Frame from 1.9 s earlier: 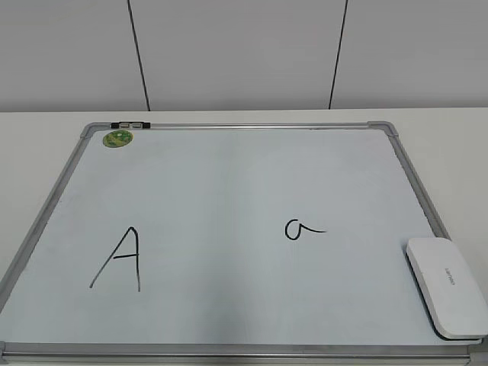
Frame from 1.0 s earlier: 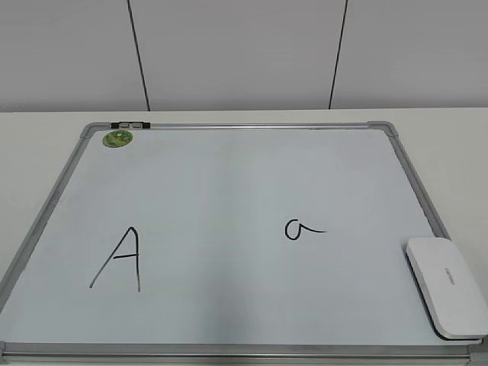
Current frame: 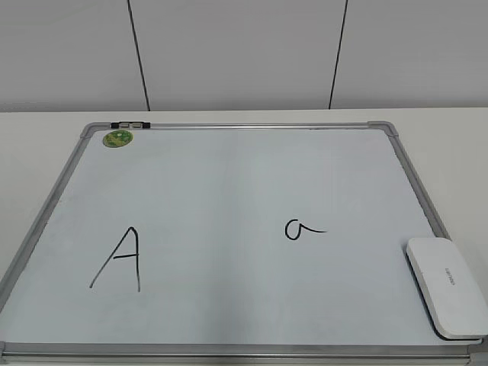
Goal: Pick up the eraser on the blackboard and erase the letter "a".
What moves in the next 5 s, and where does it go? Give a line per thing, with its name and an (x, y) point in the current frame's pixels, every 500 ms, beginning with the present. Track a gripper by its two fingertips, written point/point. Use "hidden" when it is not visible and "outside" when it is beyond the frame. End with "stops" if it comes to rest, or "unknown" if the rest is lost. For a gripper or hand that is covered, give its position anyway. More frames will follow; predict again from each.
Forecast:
robot's left gripper: outside outside outside/(11, 133) (10, 172)/(45, 171) (30, 188)/(59, 186) (46, 184)/(69, 179) (51, 179)/(68, 174) (57, 190)/(70, 186) (64, 187)/(66, 187) stops

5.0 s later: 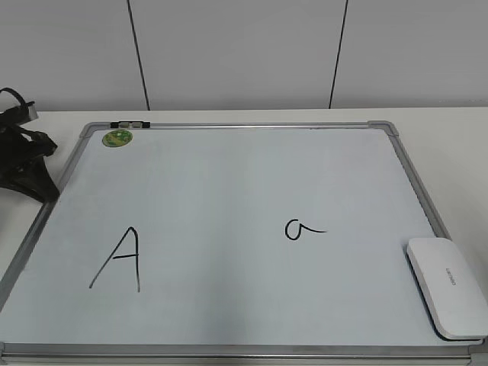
robot's right gripper: outside outside (451, 245)/outside (439, 277)/(486, 274) (426, 283)/(473, 280) (427, 286)/(474, 282) (422, 292)/(475, 290) (424, 290)/(475, 286) (425, 295)/(469, 292) stops

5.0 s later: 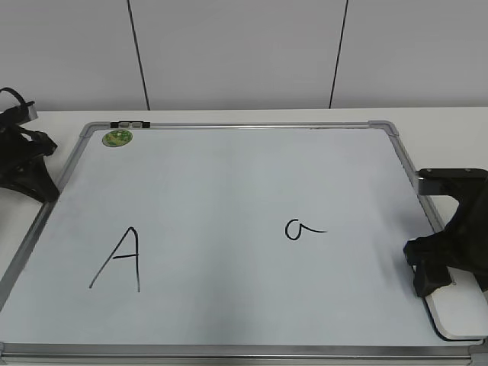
white board eraser: (448, 288) (447, 257) (446, 226) (426, 210) (381, 215) (337, 220) (311, 231) (290, 241) (328, 216) (327, 215) (302, 227)
robot's right gripper: (425, 295)/(468, 292) (427, 291)/(469, 288) (438, 250)/(482, 246) (383, 212)/(423, 206) (322, 213)/(354, 202) (316, 225)/(346, 214) (295, 236)/(324, 221) (265, 256)/(292, 235) (299, 223)/(327, 207) (309, 215)/(339, 203) (276, 238)/(305, 223)

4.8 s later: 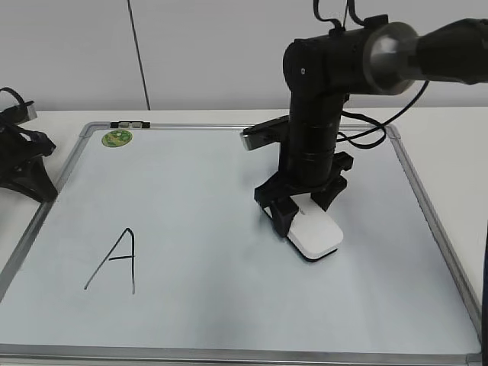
white board eraser: (303, 225) (297, 230) (291, 236) (312, 225) (330, 189) (368, 168) (424, 168) (429, 182) (419, 192) (413, 198) (412, 200)
robot's right gripper: (283, 232)/(312, 217) (267, 248)/(295, 230) (275, 244)/(303, 226) (291, 235)/(320, 219) (314, 208)/(344, 195) (333, 141)/(367, 132) (399, 163)/(438, 161) (406, 180)/(444, 180) (395, 199)/(431, 199) (392, 199)/(428, 199) (390, 188)/(429, 188)

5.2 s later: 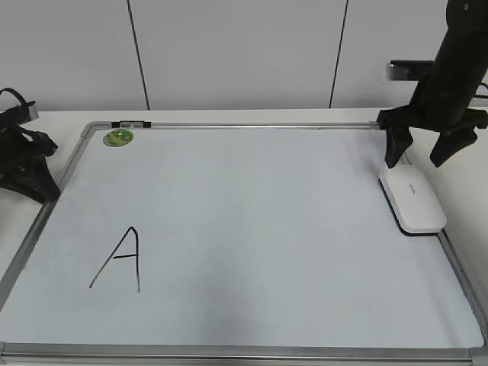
robot's left gripper: (60, 188)/(66, 186) (47, 140)/(68, 134) outside/(3, 12) outside outside stops
robot's right gripper: (391, 165)/(430, 165) (395, 121)/(435, 120) (450, 5)/outside outside outside stops

